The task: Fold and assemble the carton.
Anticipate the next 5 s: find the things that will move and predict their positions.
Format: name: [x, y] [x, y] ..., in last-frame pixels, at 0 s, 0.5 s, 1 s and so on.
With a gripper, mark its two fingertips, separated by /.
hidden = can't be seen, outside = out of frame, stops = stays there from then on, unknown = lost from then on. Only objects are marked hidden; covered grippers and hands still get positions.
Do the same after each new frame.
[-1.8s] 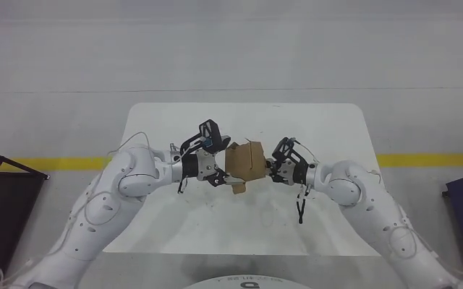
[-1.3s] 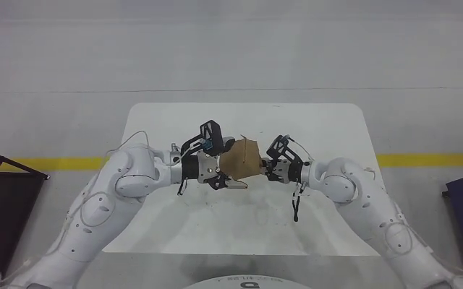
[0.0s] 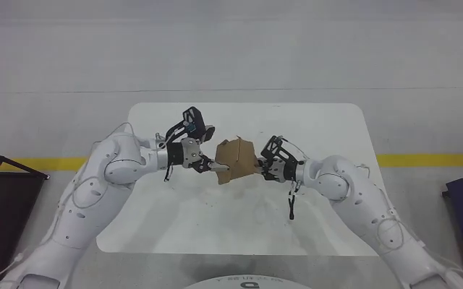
brown cardboard carton: [236, 159] [236, 165] [237, 164] [236, 162] [238, 162] [238, 161] [238, 163] [234, 161] [242, 155] [244, 150] [252, 150]
left gripper: [230, 168]/[214, 129] [234, 174]/[221, 134] [236, 183]/[225, 140] [239, 182]/[228, 143] [240, 175]/[231, 146] [240, 171]/[232, 147] [237, 164]/[233, 149] [238, 170]/[228, 143] [222, 151]/[199, 121] [213, 145]/[185, 117] [211, 145]/[183, 117]
right gripper: [252, 169]/[252, 166] [251, 169]/[251, 166] [250, 171]/[250, 168] [248, 172]/[248, 169] [249, 173]/[249, 170] [248, 173]/[248, 171] [247, 176]/[247, 173] [245, 177]/[245, 173] [247, 178]/[248, 174] [249, 175]/[249, 172] [258, 171]/[259, 172]

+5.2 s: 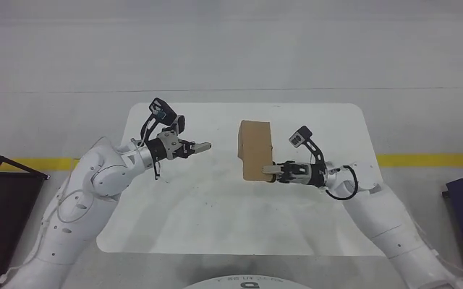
brown cardboard carton: [255, 150] [258, 142] [258, 142] [251, 152] [245, 157] [245, 162] [245, 174] stops
left gripper: [211, 145]/[183, 117] [211, 145]/[183, 117] [223, 162]/[199, 125] [233, 178]/[216, 136] [242, 181]/[237, 152] [239, 169]/[239, 158] [236, 163]/[236, 156] [230, 154]/[226, 147] [240, 163]/[226, 148] [241, 153]/[237, 142] [241, 150]/[240, 142]
right gripper: [263, 170]/[263, 173] [265, 161]/[266, 165] [261, 154]/[262, 158] [255, 159]/[255, 164] [249, 162]/[249, 167] [248, 160]/[249, 168] [258, 142]/[254, 166] [287, 121]/[272, 161] [282, 142]/[277, 159] [285, 148]/[281, 161] [281, 156]/[281, 158]

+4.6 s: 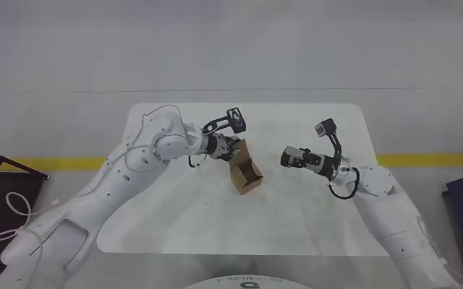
brown cardboard carton: [245, 169] [244, 172] [243, 174] [242, 178] [241, 180] [241, 181] [241, 182] [241, 182] [241, 182] [239, 181] [232, 175]
left gripper: [241, 150]/[239, 141] [241, 150]/[240, 143] [242, 151]/[240, 145] [238, 157]/[237, 151] [235, 161]/[234, 154] [233, 162]/[231, 155] [231, 163]/[229, 157] [230, 169]/[227, 163] stops
right gripper: [286, 148]/[281, 161] [280, 158]/[281, 157] [274, 168]/[281, 153] [273, 168]/[283, 151] [272, 167]/[283, 150] [271, 167]/[281, 150] [270, 167]/[280, 151] [264, 178]/[278, 155] [258, 194]/[276, 160] [252, 188]/[268, 159] [242, 171]/[264, 137]

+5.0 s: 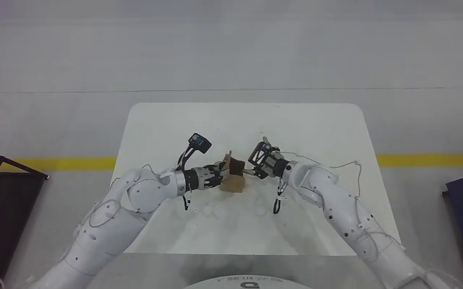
brown cardboard carton: [232, 175] [233, 174] [235, 173] [236, 172] [237, 172] [238, 171] [239, 171] [239, 170] [241, 171] [241, 174] [236, 175]
left gripper: [229, 171]/[226, 165] [228, 169]/[224, 163] [226, 167]/[222, 161] [224, 165]/[220, 160] [225, 165]/[220, 160] [225, 165]/[220, 160] [225, 165]/[221, 160] [217, 157]/[194, 147] [225, 157]/[197, 144] [236, 165]/[208, 149] [229, 165]/[202, 151]
right gripper: [242, 171]/[264, 137] [241, 171]/[263, 138] [239, 172]/[261, 139] [238, 173]/[260, 139] [239, 169]/[261, 137] [239, 165]/[263, 135] [239, 161]/[264, 132] [255, 154]/[285, 126] [257, 164]/[287, 137] [252, 168]/[280, 140] [248, 169]/[275, 141]

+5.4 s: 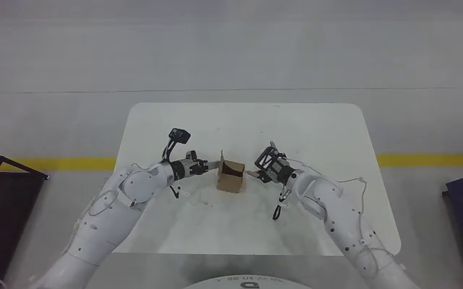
brown cardboard carton: [231, 175] [226, 175] [226, 177] [226, 177] [226, 177] [227, 177] [227, 176] [225, 177] [221, 177] stops
left gripper: [220, 163]/[194, 152] [227, 168]/[202, 155] [224, 168]/[198, 156] [222, 170]/[197, 158] [222, 170]/[196, 158] [222, 170]/[196, 158] [222, 169]/[196, 158] [220, 167]/[194, 158] [218, 165]/[192, 157] [215, 168]/[190, 161] [213, 171]/[188, 164]
right gripper: [246, 171]/[272, 142] [238, 173]/[261, 141] [242, 171]/[271, 139] [239, 176]/[266, 143] [241, 174]/[268, 142] [241, 172]/[270, 140] [241, 171]/[270, 139] [238, 173]/[265, 141] [235, 176]/[260, 143] [233, 177]/[257, 145] [230, 178]/[254, 146]

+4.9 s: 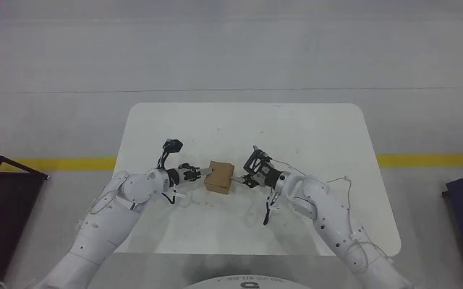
right gripper: [231, 178]/[255, 146] [229, 179]/[253, 147] [232, 176]/[258, 144] [239, 175]/[266, 144] [236, 178]/[261, 147] [232, 181]/[255, 148] [230, 180]/[253, 148] [231, 180]/[254, 148] [232, 177]/[255, 145] [232, 172]/[257, 140] [232, 168]/[258, 137]

